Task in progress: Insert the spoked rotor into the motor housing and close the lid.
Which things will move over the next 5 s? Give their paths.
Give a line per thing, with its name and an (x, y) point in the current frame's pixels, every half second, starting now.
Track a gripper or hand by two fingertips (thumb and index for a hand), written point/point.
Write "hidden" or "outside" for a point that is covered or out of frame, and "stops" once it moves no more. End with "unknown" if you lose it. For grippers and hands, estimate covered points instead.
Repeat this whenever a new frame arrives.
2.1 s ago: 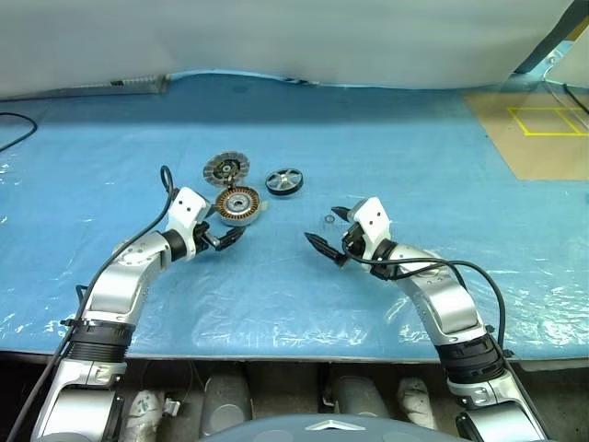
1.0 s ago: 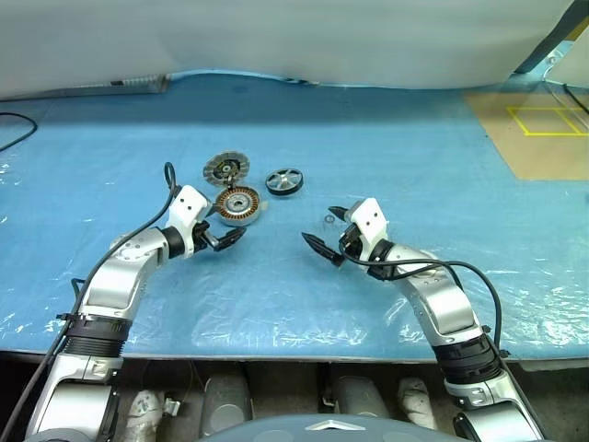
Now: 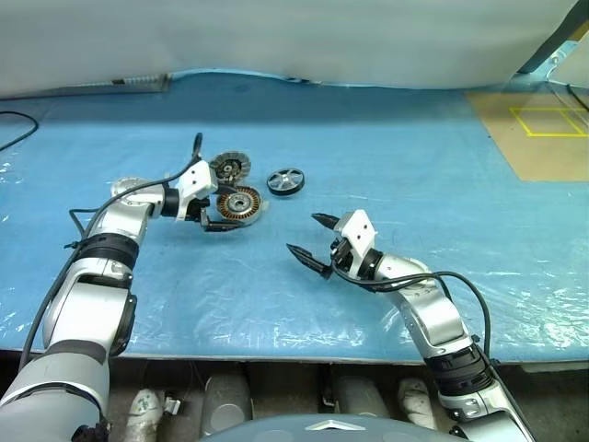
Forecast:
motor housing with copper coils: (239, 205) (241, 205) (243, 205) (244, 206) (253, 211) (268, 218) (276, 220) (273, 221) stops
round grey motor lid: (228, 168) (230, 168) (233, 168) (234, 169) (244, 173) (260, 180) (273, 180) (270, 180) stops
spoked rotor with black rim: (286, 181) (288, 181) (290, 181) (291, 181) (294, 182) (299, 182) (298, 182) (294, 181) stops
left gripper: (238, 191)/(245, 224) (244, 198)/(247, 231) (246, 201)/(245, 232) (248, 204)/(242, 230) (257, 210)/(248, 229) (271, 217)/(261, 236) (281, 218)/(273, 250) (283, 204)/(275, 243) (250, 232)/(264, 258) (244, 245)/(249, 251) (244, 242)/(246, 245)
right gripper: (286, 244)/(311, 215) (286, 242)/(311, 213) (285, 240)/(312, 212) (284, 239)/(311, 211) (284, 238)/(310, 211) (284, 237)/(310, 210) (285, 237)/(311, 209) (284, 238)/(311, 211) (304, 237)/(330, 214) (315, 233)/(343, 214) (320, 228)/(351, 212)
human hand: outside outside outside outside outside outside outside outside (570, 343)/(556, 339) (378, 220)/(369, 214) (355, 213)/(344, 207)

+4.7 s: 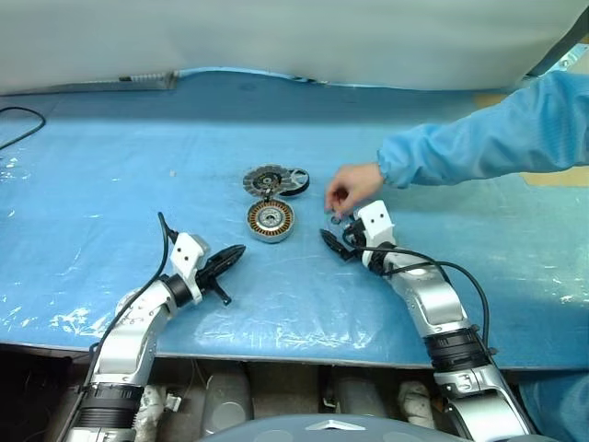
small metal ring washer: (335, 219) hidden hidden hidden hidden hidden hidden hidden hidden hidden (264, 217)
right gripper: (320, 229)/(350, 214) (320, 227)/(351, 212) (328, 222)/(357, 209) (342, 216)/(367, 207) (348, 211)/(364, 207) (319, 209)/(331, 203) (290, 207)/(298, 200) (269, 212)/(275, 207) (261, 216)/(267, 211) (255, 219)/(269, 209) (263, 212)/(277, 199)
human hand: (337, 215)/(328, 210) (367, 211)/(355, 205) outside outside outside outside outside outside outside outside outside

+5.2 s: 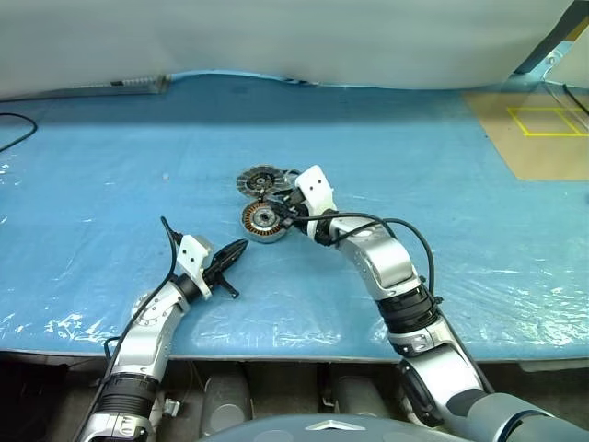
right gripper: (271, 206)/(281, 194) (260, 215)/(263, 213) (260, 216)/(263, 213) (254, 218)/(257, 214) (261, 215)/(263, 212) (271, 216)/(273, 214) (306, 173)/(311, 168) (291, 173)/(301, 158) (281, 182)/(289, 168) (284, 189)/(291, 177) (292, 189)/(294, 185)

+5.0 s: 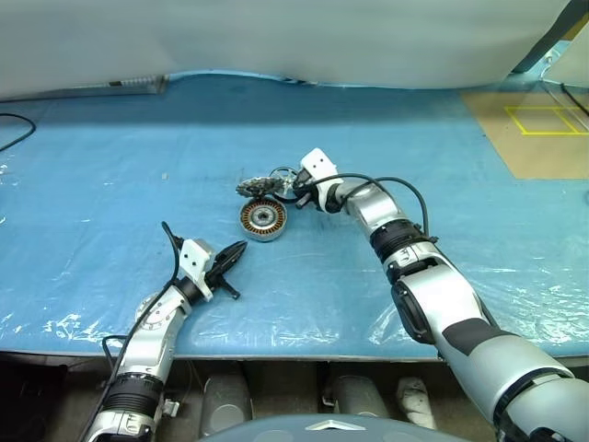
spoked rotor with black rim: (286, 185) (321, 184) (337, 219) (274, 216) (260, 214) (266, 213) stops
right gripper: (292, 189)/(294, 185) (328, 189)/(330, 185) (349, 223)/(350, 219) (285, 220)/(286, 216) (271, 218)/(271, 215) (277, 217)/(278, 214) (283, 217)/(287, 207) (290, 216)/(296, 201) (294, 208)/(297, 201) (294, 206)/(296, 201) (294, 203)/(294, 201)

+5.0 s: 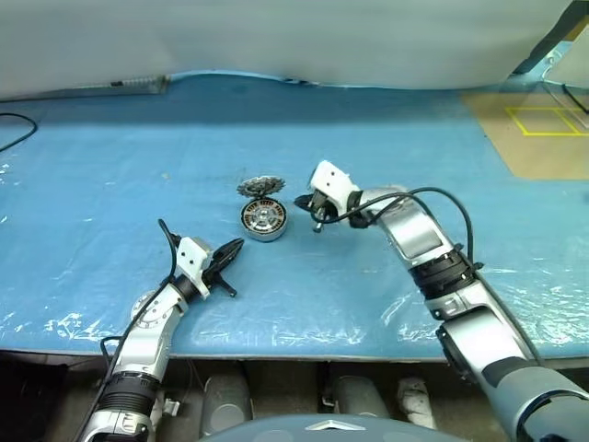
round grey motor lid: (261, 187) (261, 187) (264, 209) (263, 214) stops
left gripper: (243, 238)/(245, 240) (248, 233)/(249, 236) (245, 234)/(247, 237) (244, 236)/(246, 239) (245, 234)/(247, 237) (244, 232)/(246, 235) (244, 232)/(246, 235) (244, 232)/(246, 235) (230, 206)/(232, 209) (245, 202)/(247, 204) (247, 200)/(249, 203)
right gripper: (294, 203)/(294, 201) (278, 168)/(279, 165) (250, 201)/(251, 197) (250, 215)/(251, 212) (250, 219)/(264, 193) stops

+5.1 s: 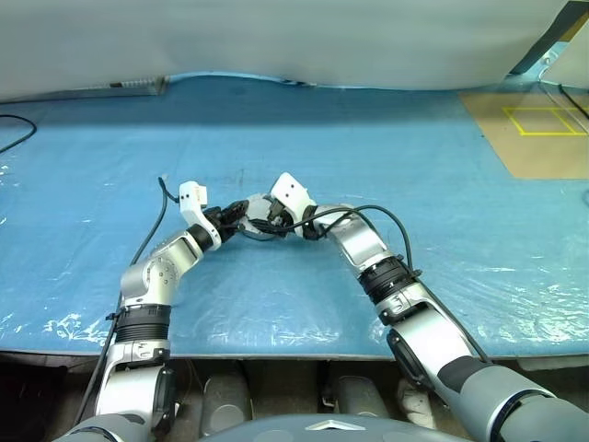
left gripper: (248, 200)/(249, 203) (246, 201)/(248, 203) (245, 204)/(247, 206) (247, 205)/(249, 208) (245, 207)/(247, 210) (248, 209)/(250, 212) stops
right gripper: (248, 221)/(263, 197) (248, 221)/(263, 197) (249, 219)/(266, 196) (257, 210)/(279, 194) (264, 210)/(279, 217) (259, 216)/(271, 230) (264, 215)/(275, 231) (271, 208)/(283, 227) (282, 212)/(293, 225) (285, 219)/(290, 226) (284, 220)/(290, 227)

